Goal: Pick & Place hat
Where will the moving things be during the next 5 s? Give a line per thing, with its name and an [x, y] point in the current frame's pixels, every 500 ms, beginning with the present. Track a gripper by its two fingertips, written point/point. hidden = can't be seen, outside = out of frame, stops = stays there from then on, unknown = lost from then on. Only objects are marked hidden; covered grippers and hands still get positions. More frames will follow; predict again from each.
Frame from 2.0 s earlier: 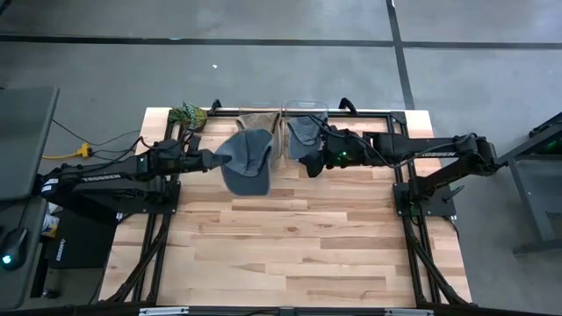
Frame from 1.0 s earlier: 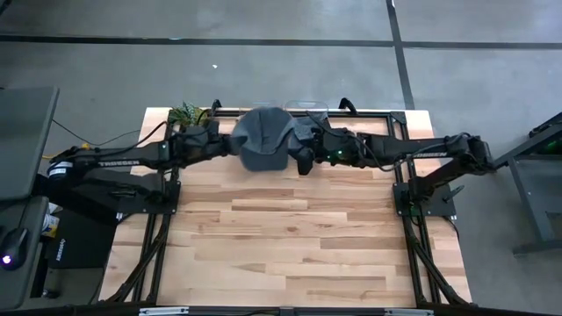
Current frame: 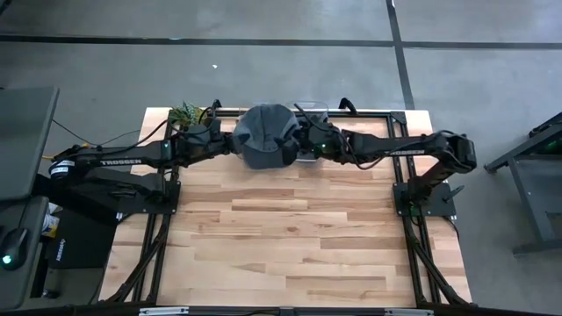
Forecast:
blue baseball cap: [266, 136] [267, 137] [267, 138] [267, 139] [267, 140] [273, 132] [283, 121] [297, 113] [302, 119] [307, 130] [307, 133]
robot's left gripper: [249, 135]/[249, 135] [250, 135]/[250, 135] [250, 135]/[250, 135] [249, 135]/[250, 135] [246, 134]/[253, 135] [231, 125]/[241, 126] [220, 124]/[231, 123] stops
robot's right gripper: [276, 139]/[287, 132] [273, 136]/[284, 130] [276, 135]/[280, 133] [278, 136]/[278, 136] [278, 136]/[278, 136] [278, 136]/[278, 136] [289, 120]/[289, 120] [311, 104]/[311, 104] [311, 111]/[311, 111] [320, 123]/[320, 123] [320, 125]/[320, 125]

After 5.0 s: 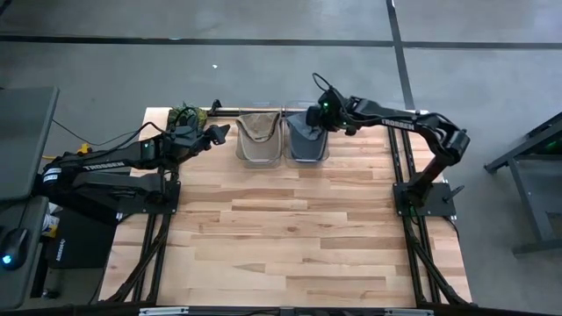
robot's right gripper: [320, 125]/[320, 125] [319, 126]/[320, 127] [311, 127]/[320, 128] [306, 130]/[316, 127] [309, 129]/[319, 125] [317, 128]/[328, 126] [325, 124]/[333, 118] [328, 117]/[328, 117] [329, 125]/[329, 125] [322, 128]/[322, 128] [328, 131]/[328, 131]

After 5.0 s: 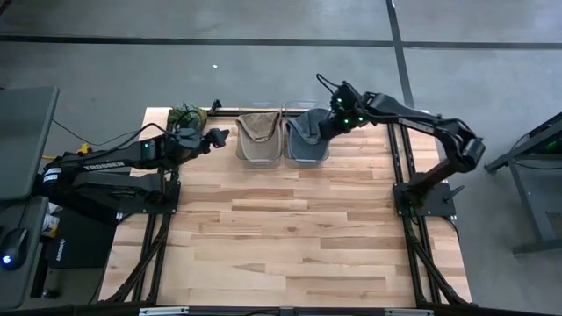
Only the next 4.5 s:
robot's left gripper: [218, 133]/[229, 130] [218, 150]/[227, 148] [232, 162]/[233, 161] [232, 170]/[232, 167] [230, 167]/[230, 163] [229, 163]/[229, 160] [227, 154]/[227, 157] [230, 161]/[230, 167] [230, 163]/[231, 168] [230, 166]/[232, 171]
robot's right gripper: [328, 131]/[328, 131] [341, 137]/[341, 137] [343, 149]/[343, 149] [342, 153]/[342, 153] [348, 154]/[348, 154] [353, 156]/[353, 156] [357, 158]/[357, 158] stops

